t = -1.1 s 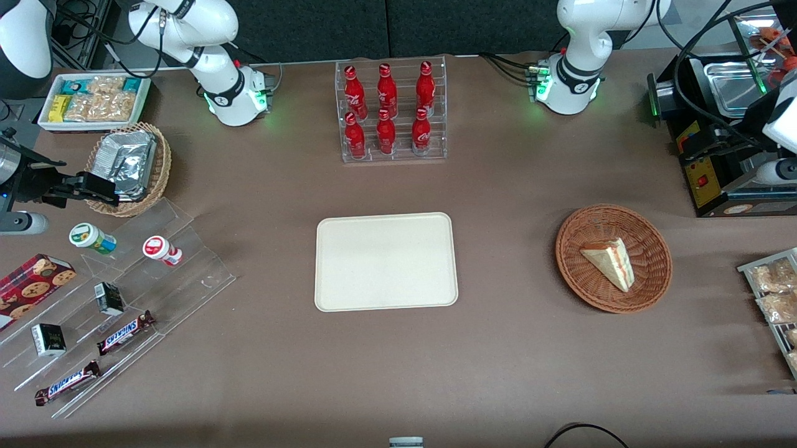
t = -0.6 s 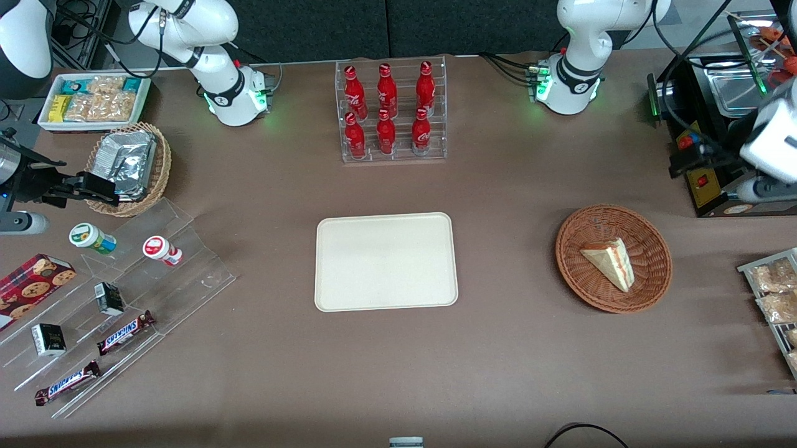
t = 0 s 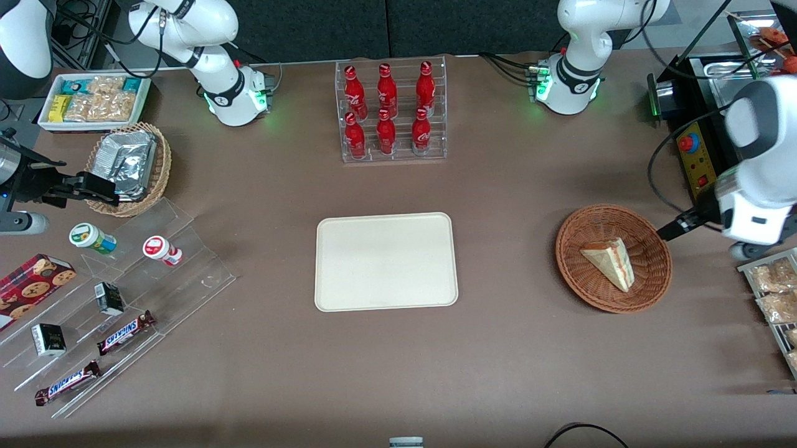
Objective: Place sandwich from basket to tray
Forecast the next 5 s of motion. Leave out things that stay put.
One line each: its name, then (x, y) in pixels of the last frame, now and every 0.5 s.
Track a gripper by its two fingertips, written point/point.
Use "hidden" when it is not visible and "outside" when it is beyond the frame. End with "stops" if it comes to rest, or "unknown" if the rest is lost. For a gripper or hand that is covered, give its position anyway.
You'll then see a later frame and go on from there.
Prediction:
triangular sandwich: (610, 263) (610, 263) (610, 263) (610, 263) (610, 263) (613, 258) (597, 248) (542, 246) (477, 254) (413, 261) (403, 262)
gripper: (661, 235)/(693, 214) (635, 253)/(656, 228) (608, 258)/(629, 235) (600, 259)/(622, 237) (596, 258)/(615, 240) (606, 250)/(613, 244) (600, 228)/(608, 223) (519, 215)/(529, 211) (421, 228)/(430, 226) (399, 236)/(408, 236) (397, 242)/(406, 242)

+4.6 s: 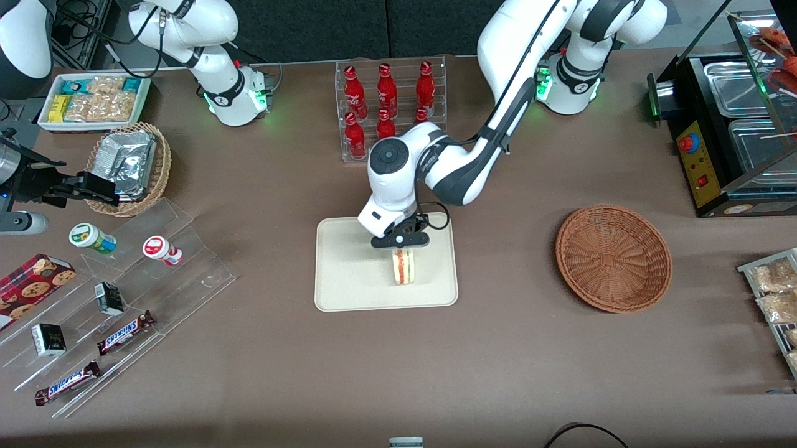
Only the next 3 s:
gripper: (398, 238)/(407, 238) (398, 242)/(407, 242) (388, 240)/(420, 237) (450, 233)/(491, 219) (557, 202)/(605, 184) (639, 173)/(693, 161) (678, 154)/(732, 148)

